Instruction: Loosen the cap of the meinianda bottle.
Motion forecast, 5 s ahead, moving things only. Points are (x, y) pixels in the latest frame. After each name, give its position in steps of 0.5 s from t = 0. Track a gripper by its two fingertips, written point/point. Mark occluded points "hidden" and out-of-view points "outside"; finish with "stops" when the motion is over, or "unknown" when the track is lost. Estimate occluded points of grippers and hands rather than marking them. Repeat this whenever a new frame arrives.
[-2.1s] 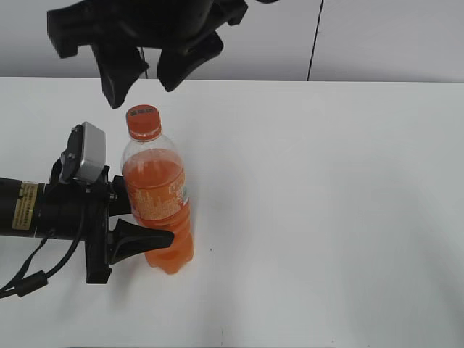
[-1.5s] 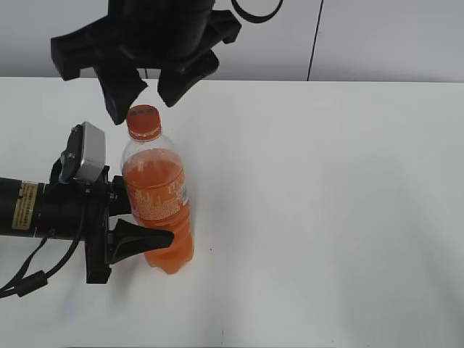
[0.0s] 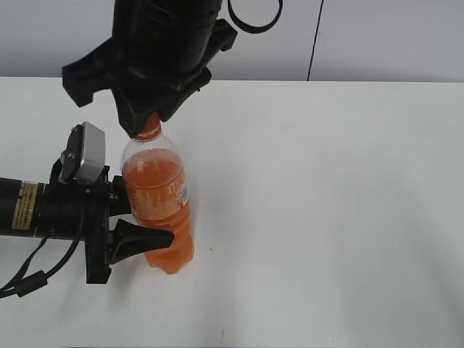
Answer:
robot's right gripper: (132, 130)/(155, 119) (143, 135)/(143, 113) (147, 132)/(141, 110) (149, 131)/(142, 109) (149, 125)/(142, 104) (131, 117)/(131, 85) (117, 104)/(160, 86) (130, 117)/(173, 98) (126, 137)/(167, 119) (130, 130)/(160, 118) (126, 132)/(155, 121)

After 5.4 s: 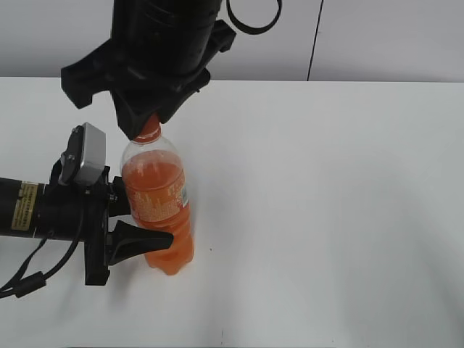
orange soda bottle: (157, 194) (157, 194) (157, 194) (157, 194) (157, 194) (157, 194) (157, 194) (157, 192) (157, 189) (157, 187) (156, 181)
orange bottle cap: (144, 123) (141, 122) (143, 106) (194, 40) (225, 1) hidden (460, 115) (394, 178) (339, 200) (332, 205) (328, 206)
robot's left gripper: (163, 214)/(165, 238) (163, 214)/(165, 238) (163, 214)/(165, 238) (163, 214)/(165, 238) (163, 214)/(165, 238) (163, 214)/(165, 237) (163, 214)/(165, 237) (162, 210)/(166, 232) (162, 207)/(166, 229) (162, 207)/(166, 228) (160, 200)/(166, 220)
robot's right gripper: (130, 132)/(153, 121) (146, 135)/(142, 112) (150, 120)/(143, 97) (166, 56)/(176, 34) outside outside (446, 119)/outside (377, 186)/(397, 186) (325, 207)/(342, 207) (321, 206)/(346, 204) (314, 203)/(349, 201)

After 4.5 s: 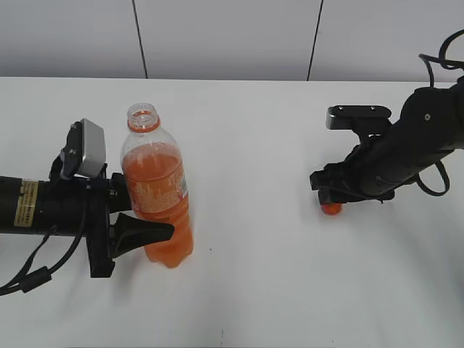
orange soda bottle: (157, 187) (155, 180) (149, 161) stops
robot's left gripper: (162, 207)/(166, 228) (160, 200)/(165, 220) (150, 178)/(160, 194) (149, 177)/(163, 203) (127, 181)/(141, 210) (79, 156)/(98, 182) (19, 89)/(52, 104) outside outside outside outside
robot's right gripper: (320, 205)/(346, 203) (314, 203)/(349, 201) (314, 204)/(349, 202) (314, 204)/(349, 202) (314, 205)/(349, 203) (312, 197)/(347, 195) (322, 122)/(357, 111) (352, 80)/(390, 67) (446, 52)/outside outside outside

